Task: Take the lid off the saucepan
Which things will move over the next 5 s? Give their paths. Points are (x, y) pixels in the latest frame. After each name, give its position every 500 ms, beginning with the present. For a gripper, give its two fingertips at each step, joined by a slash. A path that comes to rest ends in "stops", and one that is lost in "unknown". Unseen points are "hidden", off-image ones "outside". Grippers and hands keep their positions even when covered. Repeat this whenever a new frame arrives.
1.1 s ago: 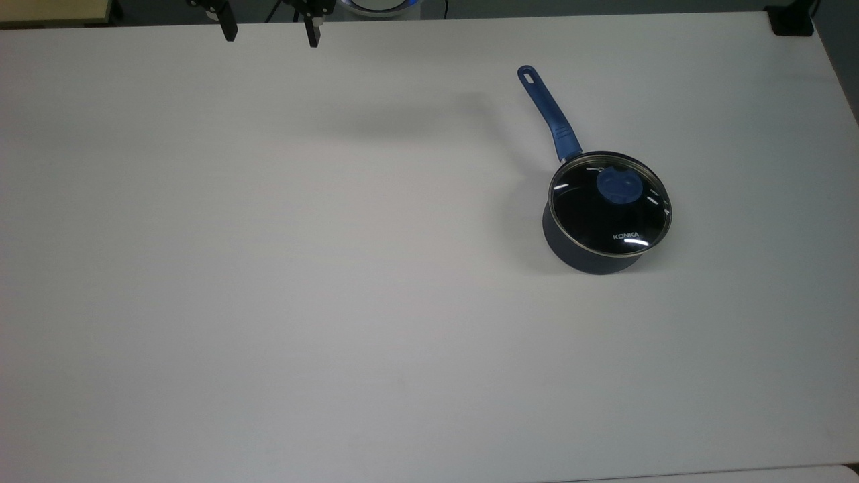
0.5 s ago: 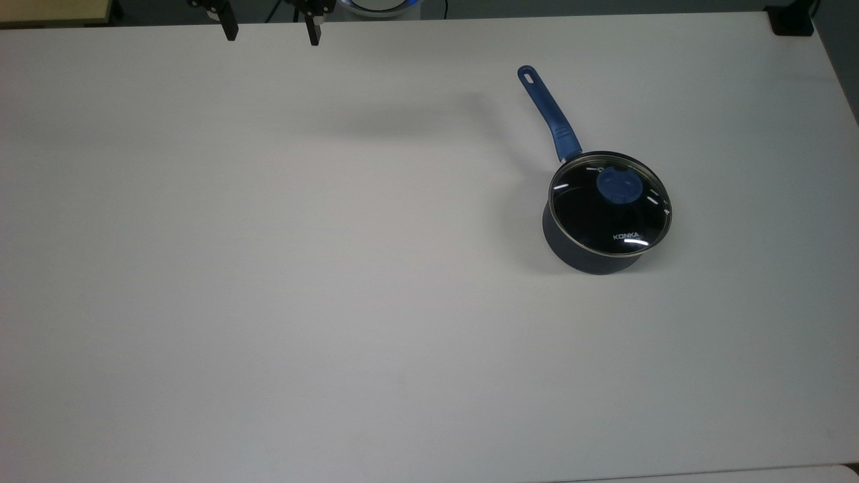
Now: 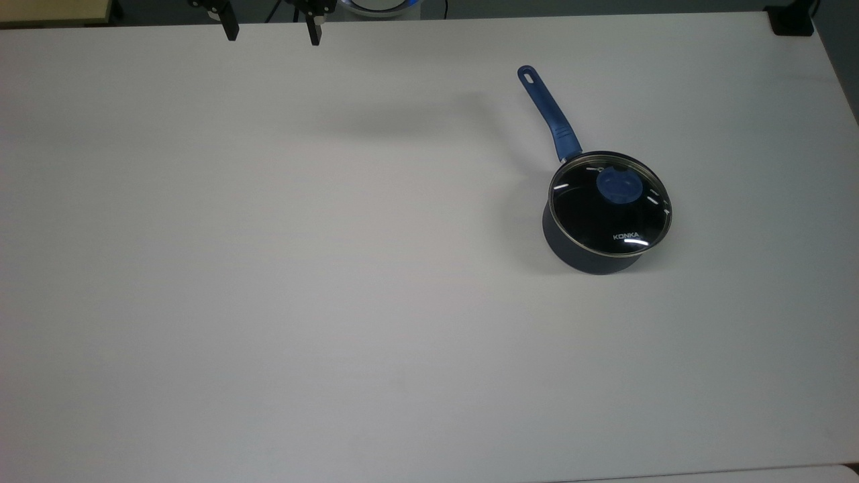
glass lid with blue knob: (611, 203) (611, 203) (611, 203) (615, 208) (615, 209) (613, 205) (618, 207) (605, 193) (552, 159) (380, 130) (317, 155)
black two-finger gripper: (232, 39)/(315, 44) (324, 82)/(407, 79) (487, 128)/(566, 132) (583, 173)/(661, 185) (595, 188)/(671, 202) (584, 193)/(659, 208) (587, 196)/(651, 209) (576, 181)/(623, 190) (522, 148)/(569, 156) (349, 126)/(396, 122) (288, 152)/(331, 149)

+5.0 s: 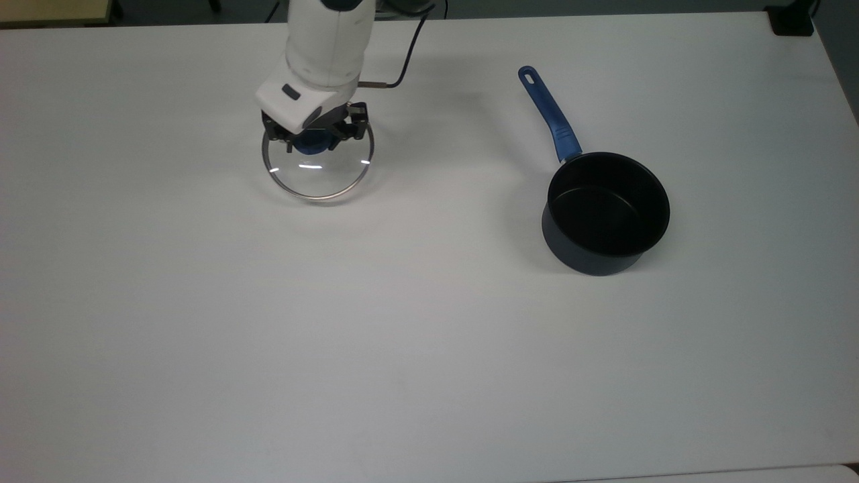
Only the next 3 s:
black two-finger gripper: (289, 152)/(331, 149) (285, 160)/(326, 157) (256, 145)/(324, 152) (236, 97)/(315, 113) (251, 52)/(334, 68) (280, 38)/(363, 42) (288, 32)/(372, 33)

